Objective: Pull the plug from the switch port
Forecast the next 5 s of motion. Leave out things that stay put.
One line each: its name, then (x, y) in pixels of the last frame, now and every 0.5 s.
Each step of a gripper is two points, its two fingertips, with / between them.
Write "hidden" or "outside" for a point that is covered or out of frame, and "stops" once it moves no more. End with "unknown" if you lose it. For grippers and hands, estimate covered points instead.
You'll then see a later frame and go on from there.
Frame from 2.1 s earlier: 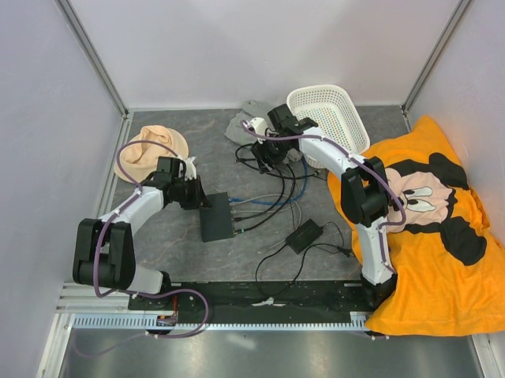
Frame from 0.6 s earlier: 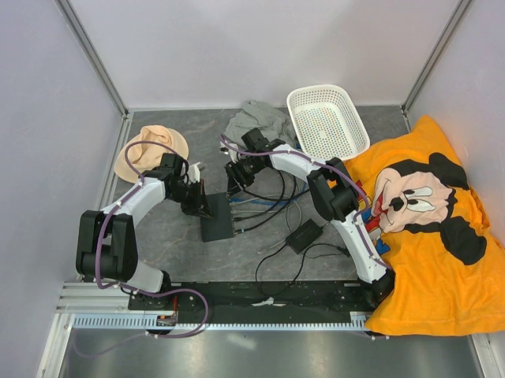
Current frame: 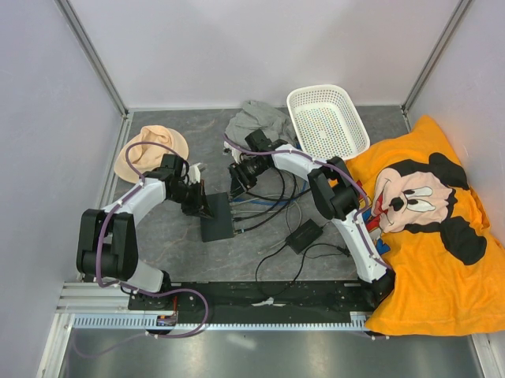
robot's right gripper: (230, 200)/(233, 197) (229, 201)/(232, 199) (230, 200)/(232, 199) (230, 200)/(232, 199) (230, 200)/(231, 200) (232, 199)/(232, 198) (237, 197)/(237, 197) (244, 195)/(244, 195) (249, 187)/(249, 187) (252, 179)/(252, 179) (246, 183)/(248, 180)

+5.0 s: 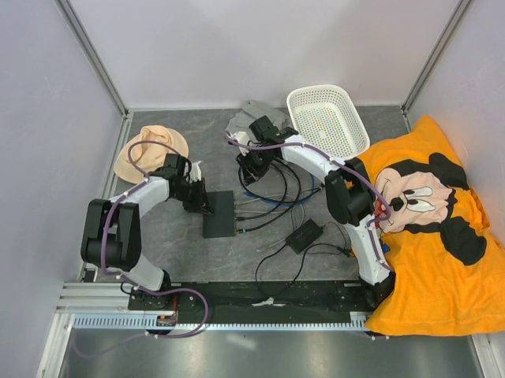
robot's left gripper: (213, 212)/(213, 212) (207, 208)/(207, 208) (208, 209)/(208, 209) (195, 206)/(195, 206) (197, 199)/(197, 199) (211, 172)/(211, 172) (212, 202)/(212, 202) (216, 212)/(216, 212) stops
robot's right gripper: (245, 184)/(248, 182) (236, 200)/(237, 199) (229, 203)/(230, 202) (235, 197)/(235, 196) (233, 196)/(234, 195) (232, 200)/(233, 198) (241, 194)/(244, 191) (234, 198)/(237, 196) (232, 204)/(235, 202) stops

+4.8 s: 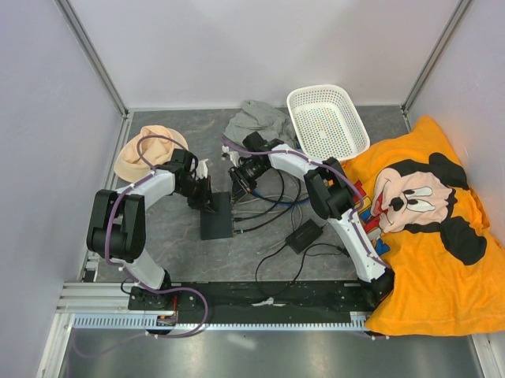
grey ethernet cable: (276, 217) (276, 217) (276, 217) (277, 217) (282, 217) (302, 217) (304, 212) stops
black power adapter: (304, 236) (304, 236) (304, 236) (304, 236) (305, 237) (313, 244) stops
robot's left gripper: (217, 211)/(217, 211) (218, 210)/(218, 210) (218, 210)/(218, 210) (218, 210)/(218, 210) (218, 209)/(218, 209) (219, 209)/(219, 209) (219, 209)/(219, 209) (219, 209)/(219, 209) (219, 209)/(219, 209) (205, 198)/(205, 198) (207, 198)/(207, 198)
robot's right gripper: (232, 204)/(233, 203) (232, 204)/(233, 204) (233, 204)/(233, 203) (233, 204)/(234, 203) (250, 202)/(250, 202) (271, 196)/(271, 196) (285, 172)/(285, 172) (284, 166)/(289, 162) (244, 189)/(248, 183) (241, 204)/(243, 202) (241, 206)/(243, 204)

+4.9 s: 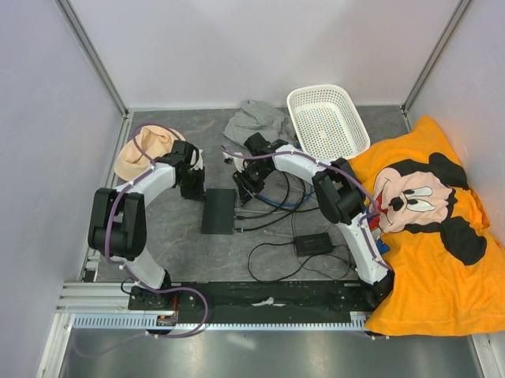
robot's left gripper: (206, 201)/(206, 201) (211, 180)/(211, 180) (214, 208)/(214, 208) stops

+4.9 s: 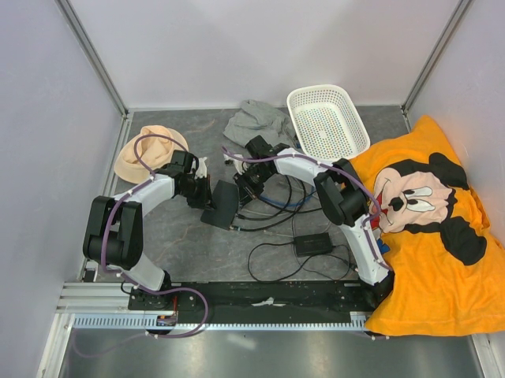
grey ethernet cable: (285, 209) (288, 209) (299, 209) (309, 207) (312, 208) (312, 211) stops
robot's left gripper: (216, 208)/(216, 208) (216, 208)/(216, 208) (216, 208)/(216, 208) (217, 208)/(217, 208) (217, 208)/(217, 208) (211, 193)/(211, 193) (204, 204)/(204, 204) (209, 205)/(209, 205) (211, 210)/(211, 210) stops
robot's right gripper: (242, 207)/(242, 207) (246, 210)/(246, 210) (261, 221)/(261, 221) (278, 209)/(278, 209) (280, 203)/(284, 200) (259, 199)/(259, 199) (240, 196)/(240, 196) (248, 194)/(253, 192) (239, 207)/(243, 205) (236, 208)/(240, 208) (235, 211)/(237, 210)

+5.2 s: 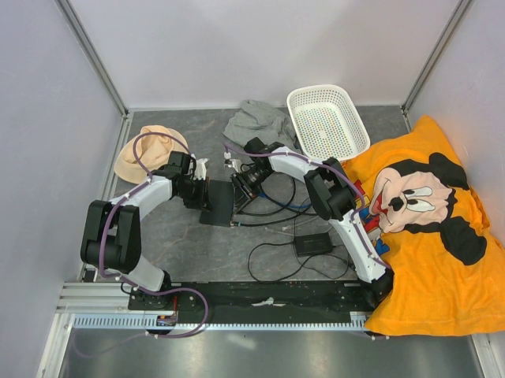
blue ethernet cable: (297, 190) (297, 190) (297, 190) (297, 190) (298, 190) (302, 188) (308, 185) (310, 187) (305, 190) stops
black ethernet cable: (274, 187) (274, 187) (274, 187) (274, 187) (276, 188) (286, 183) (299, 176) (300, 181) (297, 186) stops
robot's left gripper: (211, 210)/(211, 210) (211, 210)/(211, 210) (211, 209)/(211, 209) (211, 209)/(211, 209) (211, 209)/(211, 209) (211, 208)/(211, 208) (213, 206)/(213, 206) (213, 206)/(213, 206) (212, 206)/(212, 206) (204, 205)/(204, 205) (209, 223)/(209, 223)
robot's right gripper: (234, 212)/(236, 211) (236, 212)/(236, 212) (236, 212)/(237, 212) (237, 212)/(237, 212) (242, 214)/(242, 214) (246, 205)/(246, 205) (278, 179)/(278, 179) (281, 179)/(288, 173) (252, 184)/(258, 179) (242, 213)/(246, 210) (236, 211)/(241, 208)

